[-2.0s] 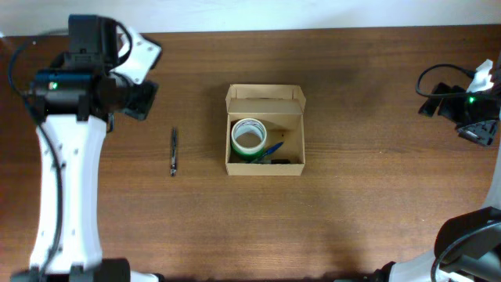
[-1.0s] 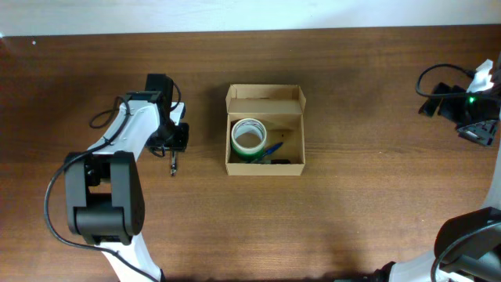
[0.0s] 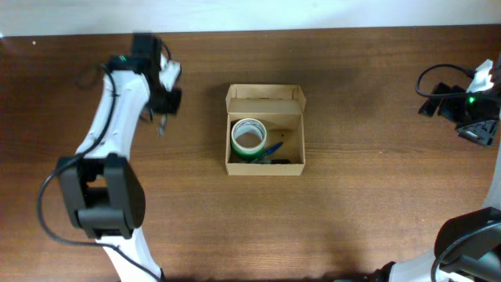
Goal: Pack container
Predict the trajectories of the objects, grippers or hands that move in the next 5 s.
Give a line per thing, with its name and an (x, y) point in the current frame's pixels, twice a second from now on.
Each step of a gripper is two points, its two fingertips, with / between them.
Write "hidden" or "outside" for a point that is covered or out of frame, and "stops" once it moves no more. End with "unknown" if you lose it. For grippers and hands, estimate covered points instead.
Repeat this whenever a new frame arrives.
black pen: (165, 112) hidden hidden hidden hidden (255, 161) stops
cardboard box with hinged lid: (265, 130) (265, 130) (265, 130) (265, 130) (265, 130) (265, 130) (265, 130) (265, 130) (265, 130) (264, 123) (263, 115)
robot's left gripper: (168, 110)/(168, 110) (240, 104)/(240, 104) (263, 145)/(263, 145) (264, 152)/(264, 152) (265, 150)/(267, 161) (209, 75)/(225, 94) (151, 84)/(155, 84) (198, 98)/(198, 98) (225, 115)/(225, 115) (233, 104)/(233, 104) (233, 83)/(233, 83)
robot's right gripper: (421, 112)/(458, 132) (421, 112)/(458, 132) (421, 112)/(458, 132) (421, 112)/(458, 132) (421, 112)/(458, 132) (421, 111)/(459, 132) (431, 86)/(441, 93) (347, 98)/(347, 98) (313, 109)/(313, 109) (287, 106)/(287, 106) (293, 92)/(293, 92)

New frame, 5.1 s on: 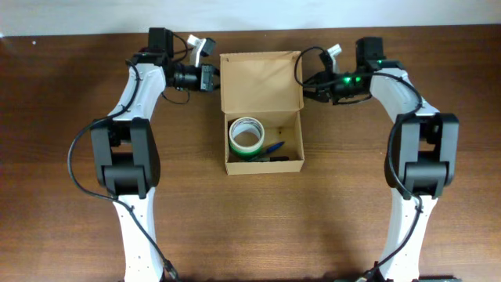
cardboard box with hinged lid: (262, 114) (261, 126) (265, 142) stops
robot's left gripper: (232, 79)/(232, 79) (238, 87)/(238, 87) (227, 99)/(227, 99) (221, 121)/(221, 121) (226, 144)/(226, 144) (230, 145)/(230, 145) (173, 75)/(173, 75) (141, 94)/(143, 94) (103, 104)/(159, 119) (104, 114)/(160, 128) (104, 114)/(160, 129)
robot's right gripper: (296, 89)/(296, 89) (293, 80)/(293, 80) (288, 94)/(288, 94) (294, 125)/(294, 125) (297, 144)/(297, 144) (300, 145)/(300, 145) (343, 79)/(343, 79) (415, 96)/(425, 95) (413, 119)/(481, 108) (412, 118)/(480, 107) (462, 94)/outside

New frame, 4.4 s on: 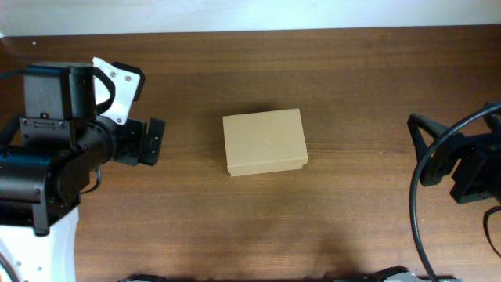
robot's left gripper: (104, 114)/(160, 128) (104, 114)/(160, 128) (105, 114)/(160, 129) (104, 114)/(160, 129) (104, 114)/(160, 129) (104, 114)/(160, 129) (104, 114)/(160, 129) (101, 99)/(158, 113) (94, 101)/(155, 110) (108, 160)/(161, 162) (124, 169)/(171, 172)
robot's right gripper: (412, 118)/(480, 107) (442, 100)/outside (422, 132)/(482, 137) (382, 176)/(429, 180) (368, 178)/(409, 182) (365, 177)/(405, 181) stops

